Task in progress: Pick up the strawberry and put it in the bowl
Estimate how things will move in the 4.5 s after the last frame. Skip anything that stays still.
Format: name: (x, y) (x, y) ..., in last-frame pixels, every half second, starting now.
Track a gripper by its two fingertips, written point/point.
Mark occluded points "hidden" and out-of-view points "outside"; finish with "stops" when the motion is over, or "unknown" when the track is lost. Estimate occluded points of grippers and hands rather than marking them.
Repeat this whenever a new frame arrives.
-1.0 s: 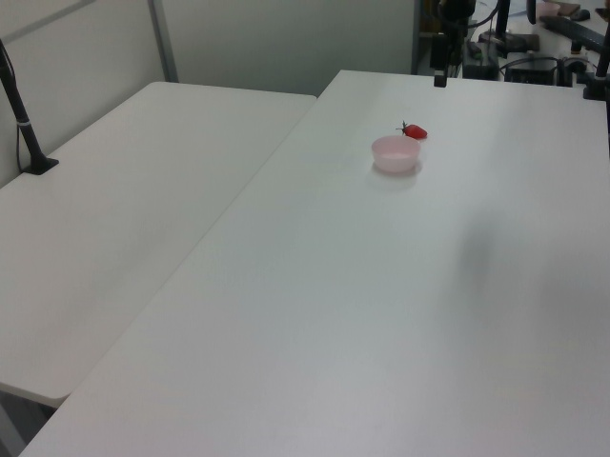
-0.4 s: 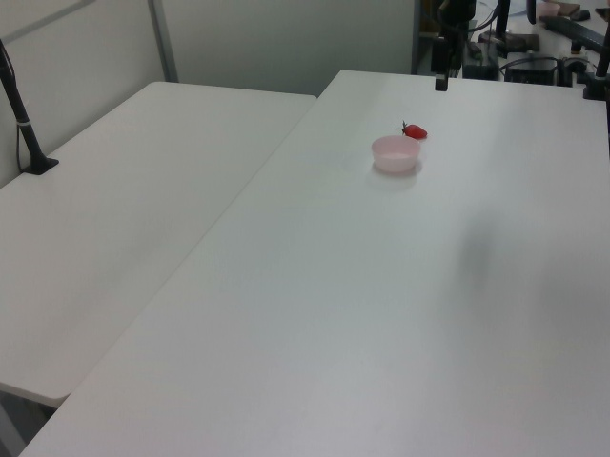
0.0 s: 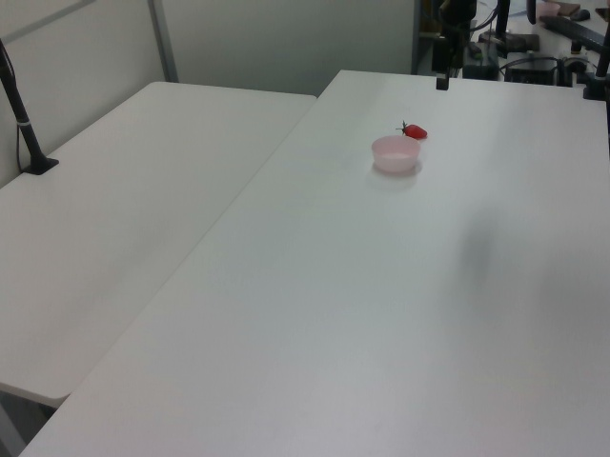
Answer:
red strawberry: (414, 131) (414, 131) (414, 131) (414, 131) (414, 131) (414, 131) (414, 130) (408, 112) (393, 145) (390, 157)
gripper: (457, 69)/(443, 90) (455, 61)/(439, 79) (438, 81)/(420, 98) (430, 87)/(410, 101) (429, 102)/(409, 115) (429, 124)/(410, 136) (421, 132)/(412, 138) (416, 110)/(407, 116) (401, 139)/(391, 149) (417, 112)/(401, 130)

